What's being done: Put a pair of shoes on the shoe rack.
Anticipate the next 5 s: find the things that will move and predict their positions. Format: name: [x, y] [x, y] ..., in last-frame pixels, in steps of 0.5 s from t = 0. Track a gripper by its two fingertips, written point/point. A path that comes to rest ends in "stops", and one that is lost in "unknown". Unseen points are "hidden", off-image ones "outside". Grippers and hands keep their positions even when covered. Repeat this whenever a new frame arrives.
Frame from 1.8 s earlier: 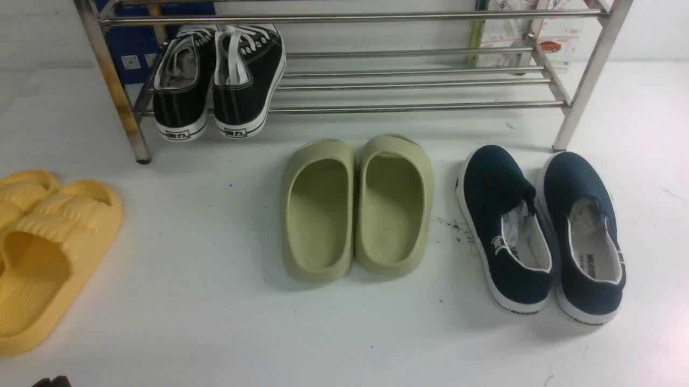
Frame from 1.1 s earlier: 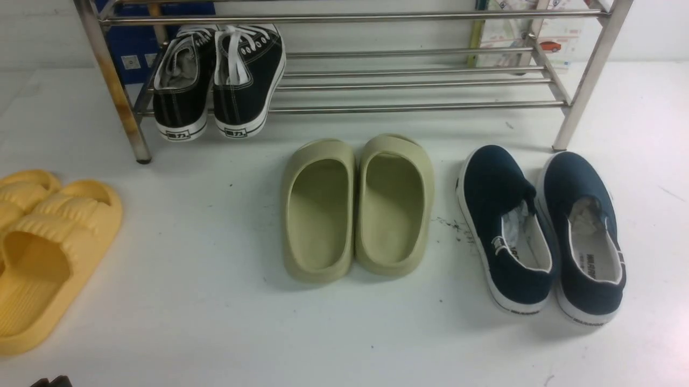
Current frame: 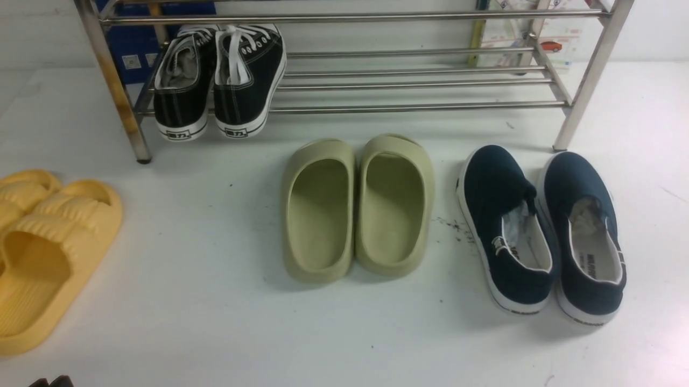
navy slip-on shoe: [506, 228] [506, 228] [506, 228] [508, 226] [507, 178] [491, 144] [483, 133] [475, 117] [474, 103] [467, 95] [463, 92]
robot's right gripper: outside [562, 257]/[564, 256] [486, 265]/[531, 248] [480, 290]/[508, 281] [499, 214]/[504, 212] [485, 172]/[488, 171] [470, 167]/[474, 166] [449, 148]/[452, 147] [451, 131]/[454, 130] [455, 130]/[458, 128] [452, 116]/[455, 114]

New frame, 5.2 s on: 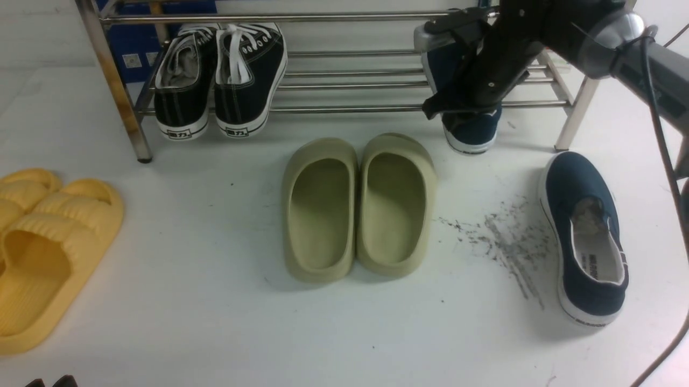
navy slip-on shoe: [463, 90] [461, 83] [461, 83] [461, 83] [460, 81] [459, 75] stops
robot's right gripper: [449, 124]/[459, 120] [442, 109]/[481, 95] [469, 95]/[488, 88] [501, 156]/[502, 156] [469, 142]/[470, 141] [460, 131]/[461, 131] [472, 119]/[473, 119] [570, 123]/[572, 122] [622, 188]/[627, 186] [582, 264]/[623, 259] [557, 279]/[584, 272]

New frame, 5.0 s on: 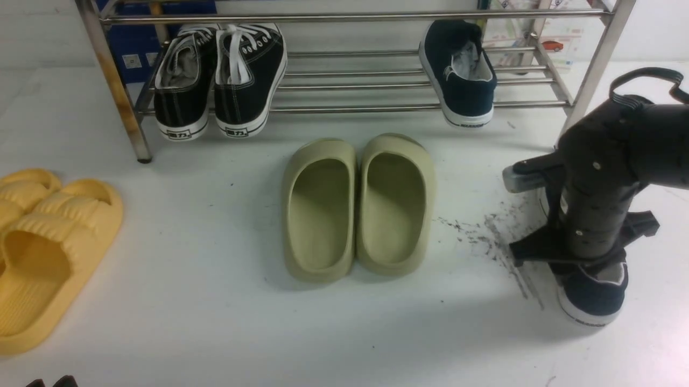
navy slip-on shoe: [582, 236] [573, 169] [561, 111] [563, 102] [591, 96] [561, 99] [545, 81] [535, 76] [525, 71] stops
robot's right gripper: [557, 279]/[584, 272] [582, 207]/[585, 206] [575, 145]/[578, 144] [583, 134]/[587, 133] [589, 120]/[592, 119] [559, 128]/[562, 127] [540, 108]/[543, 107] [519, 93]/[522, 92] [503, 83]/[532, 75] [511, 82]/[544, 74] [572, 118]/[580, 115]

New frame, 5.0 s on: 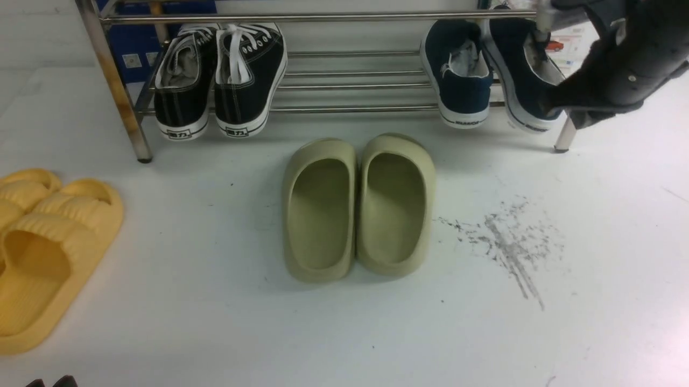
robot's right gripper: [572, 118]/[580, 115] [575, 118]/[575, 118] [546, 78]/[546, 78] [552, 55]/[553, 55] [518, 133]/[519, 133] [519, 110]/[520, 110] [550, 82]/[551, 81] [603, 51]/[605, 50] outside outside outside

